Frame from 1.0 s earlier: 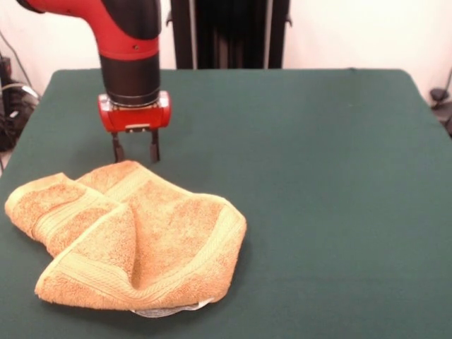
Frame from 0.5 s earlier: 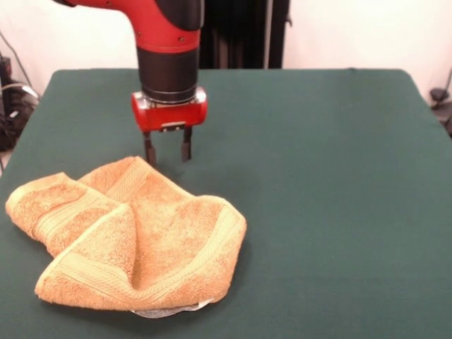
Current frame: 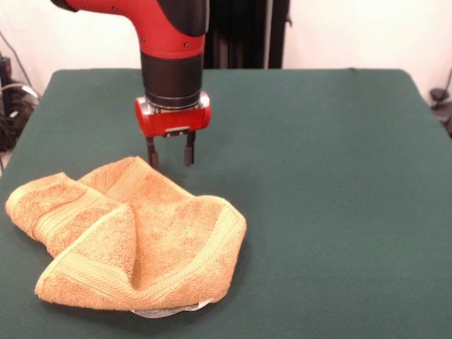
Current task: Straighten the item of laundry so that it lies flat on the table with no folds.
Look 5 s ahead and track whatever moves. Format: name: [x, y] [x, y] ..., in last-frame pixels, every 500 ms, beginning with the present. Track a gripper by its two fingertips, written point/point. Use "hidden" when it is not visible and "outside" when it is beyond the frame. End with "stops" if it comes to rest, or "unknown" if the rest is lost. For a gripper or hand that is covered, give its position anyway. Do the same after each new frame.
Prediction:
gripper: [186, 164]/[161, 168] [181, 169]/[155, 174] [190, 156]/[164, 161] [182, 148]/[155, 152] [152, 158]/[121, 161] [127, 170]/[95, 172] [132, 178]/[103, 182] [143, 184]/[116, 188] [144, 187]/[118, 191] [138, 190]/[124, 193] [132, 192]/[132, 192]

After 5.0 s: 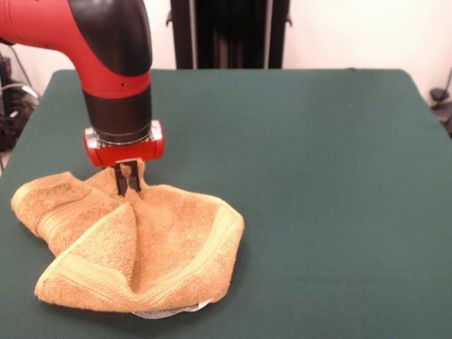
orange towel: [132, 239] [134, 239] [146, 232] [174, 207] [190, 187] [203, 168] [218, 152] [228, 132] [226, 114] [223, 117] [214, 130]
gripper: [132, 191]/[132, 191] [154, 183]/[154, 183] [190, 163]/[190, 163] [206, 146]/[206, 146] [221, 119]/[221, 119] [242, 100]/[242, 100] [251, 75]/[251, 75] [252, 45]/[252, 45] [248, 40]/[248, 40] [224, 90]/[224, 90] [230, 119]/[230, 119]

